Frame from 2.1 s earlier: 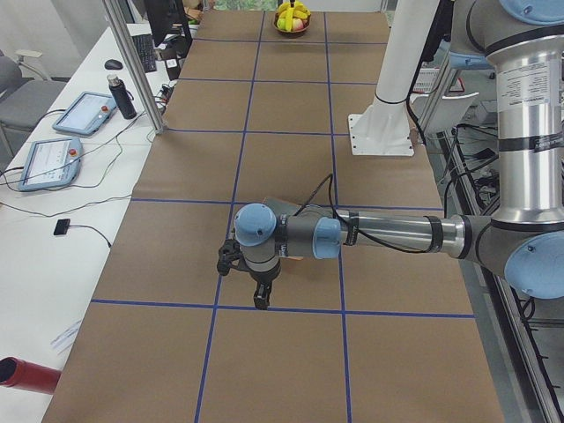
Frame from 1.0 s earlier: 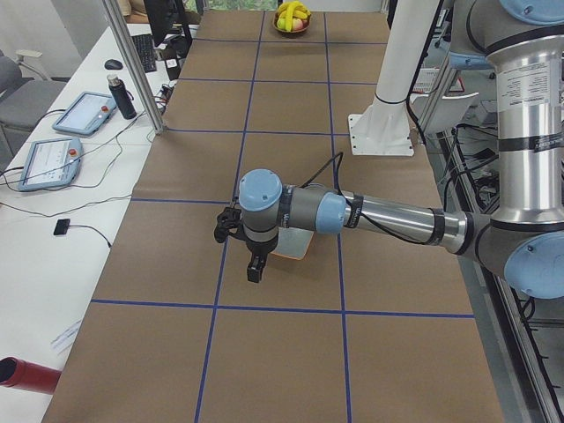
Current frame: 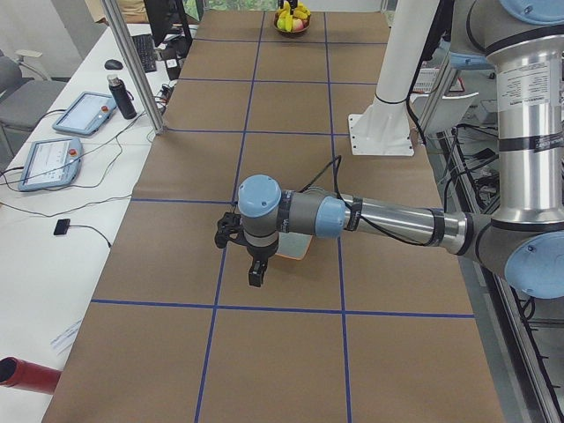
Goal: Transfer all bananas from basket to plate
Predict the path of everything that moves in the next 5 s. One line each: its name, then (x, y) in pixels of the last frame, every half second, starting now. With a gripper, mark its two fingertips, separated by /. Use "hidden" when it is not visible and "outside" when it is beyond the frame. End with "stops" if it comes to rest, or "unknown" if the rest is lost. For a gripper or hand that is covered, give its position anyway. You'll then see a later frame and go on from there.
bright yellow banana: (289, 18) (289, 18) (289, 18) (288, 17) (285, 15) (279, 11) (271, 7) (263, 2) (257, 6) (250, 30) (248, 53)
robot's left gripper: (259, 282)/(268, 253) (260, 283)/(270, 254) (261, 284)/(271, 255) (262, 285)/(271, 256) (262, 286)/(271, 256) (262, 286)/(271, 257) (259, 284)/(269, 254) (240, 267)/(255, 241) (211, 233)/(230, 210) (217, 189)/(235, 168) (234, 155)/(248, 134)
robot's right gripper: (293, 15)/(284, 10) (294, 16)/(285, 11) (295, 14)/(286, 8) (297, 14)/(289, 10) (293, 12)/(288, 10) (290, 3)/(287, 1) outside outside (260, 1)/outside (250, 25)/(252, 24) (250, 56)/(253, 57)

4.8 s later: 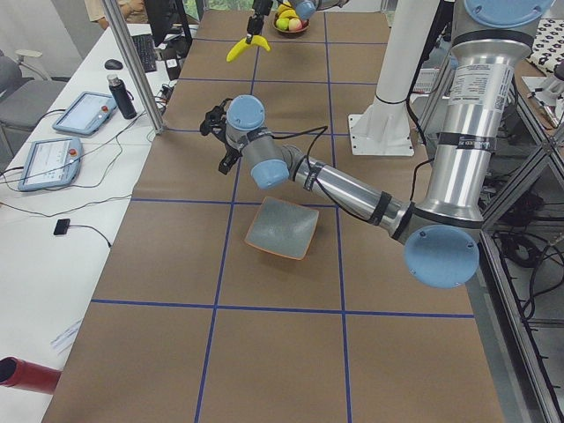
bright yellow banana: (246, 47) (252, 62) (258, 78) (261, 86) (262, 87) (265, 88) (268, 91) (270, 93) (272, 96) (273, 114) (274, 147)
robot's left gripper: (227, 170)/(243, 148) (244, 137)/(256, 115) (259, 119)/(271, 97) (275, 112)/(288, 91) (285, 101)/(297, 81) (287, 96)/(297, 80) (288, 94)/(297, 79) (290, 90)/(295, 82) (290, 91)/(295, 83) (293, 108)/(297, 100) (295, 141)/(299, 132)
robot's right gripper: (248, 43)/(250, 43) (256, 68)/(259, 69) (261, 76)/(265, 77) (263, 81)/(267, 82) (264, 83)/(269, 84) (269, 85)/(273, 85) (272, 86)/(276, 87) (273, 86)/(277, 87) (272, 80)/(278, 82) (266, 67)/(273, 68) (257, 55)/(263, 53)

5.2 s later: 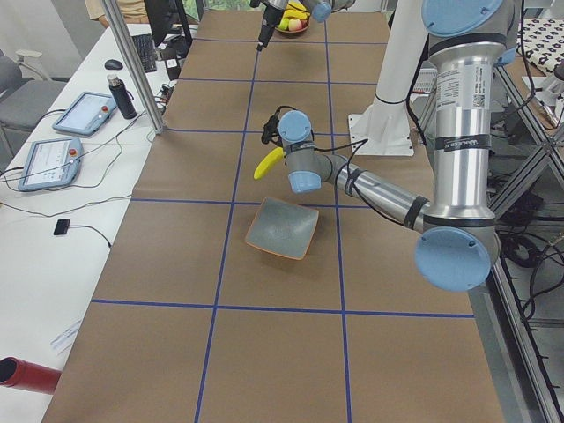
bright yellow banana: (274, 160) (274, 191) (274, 222) (276, 229) stops
robot's left gripper: (296, 158)/(300, 149) (293, 202)/(297, 193) (291, 222)/(296, 213) (286, 222)/(300, 201) (283, 207)/(297, 185) stops
robot's right gripper: (259, 51)/(264, 47) (266, 36)/(267, 28) (276, 18)/(273, 10) (283, 6)/outside (291, 5)/outside (294, 7)/(292, 1) (294, 12)/(293, 5) (292, 16)/(292, 10) stops

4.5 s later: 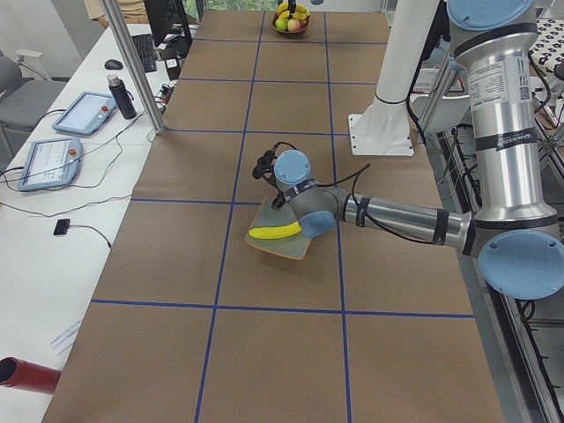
straight dark yellow banana: (294, 14) (294, 13) (293, 12) (285, 8) (278, 4) (271, 4) (264, 13) (257, 34) (255, 54) (259, 69) (264, 72)
robot's left gripper: (281, 203)/(296, 181) (280, 203)/(296, 181) (280, 204)/(296, 182) (280, 204)/(295, 182) (280, 202)/(295, 180) (273, 184)/(286, 161) (269, 156)/(280, 132) (273, 119)/(279, 95) (282, 103)/(283, 79) (290, 98)/(291, 74) (294, 94)/(295, 70)
robot's right gripper: (292, 18)/(290, 10) (292, 19)/(290, 12) (290, 16)/(289, 12) (287, 12)/(285, 7) (280, 1)/outside (269, 1)/outside (260, 11)/(262, 9) (252, 30)/(255, 29) (253, 55)/(257, 54) (262, 69)/(266, 69) (268, 74)/(272, 74)

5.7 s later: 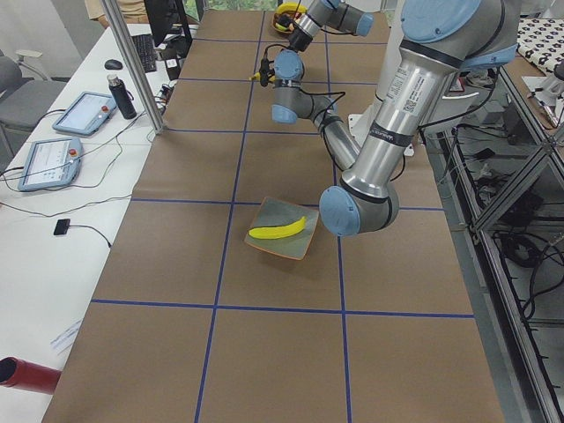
straight dark yellow banana: (271, 77) (272, 76) (273, 75) (273, 87) (271, 110) (270, 133) (274, 159) (280, 185) (286, 212) (287, 218) (287, 219)
robot's left gripper: (292, 92)/(294, 73) (293, 91)/(294, 73) (296, 88)/(297, 75) (298, 85)/(299, 75) (296, 95)/(297, 86) (293, 132)/(293, 123) (302, 172)/(302, 162) (306, 200)/(305, 190) (302, 216)/(301, 205) (298, 216)/(298, 194) (291, 198)/(293, 173)
robot's right gripper: (273, 75)/(276, 75) (274, 74)/(277, 74) (274, 74)/(277, 74) (274, 74)/(277, 74) (275, 61)/(281, 63) (269, 53)/(275, 51) (267, 46)/(270, 39) (267, 32)/(267, 23) (267, 20)/(266, 11) (269, 8)/outside (277, 3)/outside

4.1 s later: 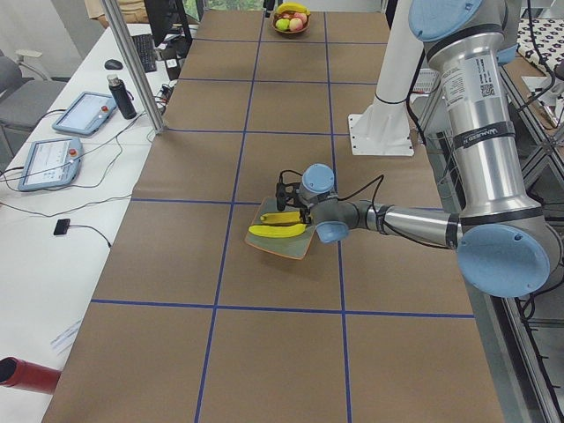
curved yellow banana: (292, 8) (292, 8) (292, 8) (292, 8) (292, 8) (292, 8) (292, 8) (289, 6) (284, 4) (279, 5) (272, 9)
robot's left gripper: (302, 217)/(301, 205) (296, 212)/(297, 188) (291, 197)/(293, 171) (289, 193)/(291, 167) (288, 190)/(290, 164) (287, 189)/(290, 163) (286, 187)/(289, 161) stops
robot's right gripper: (268, 17)/(266, 8) (270, 6)/outside (279, 3)/outside (285, 1)/outside (293, 4)/outside (296, 6)/outside (295, 9)/(294, 2) (293, 10)/(293, 6) (288, 6)/(288, 2) outside (272, 2)/(272, 0)

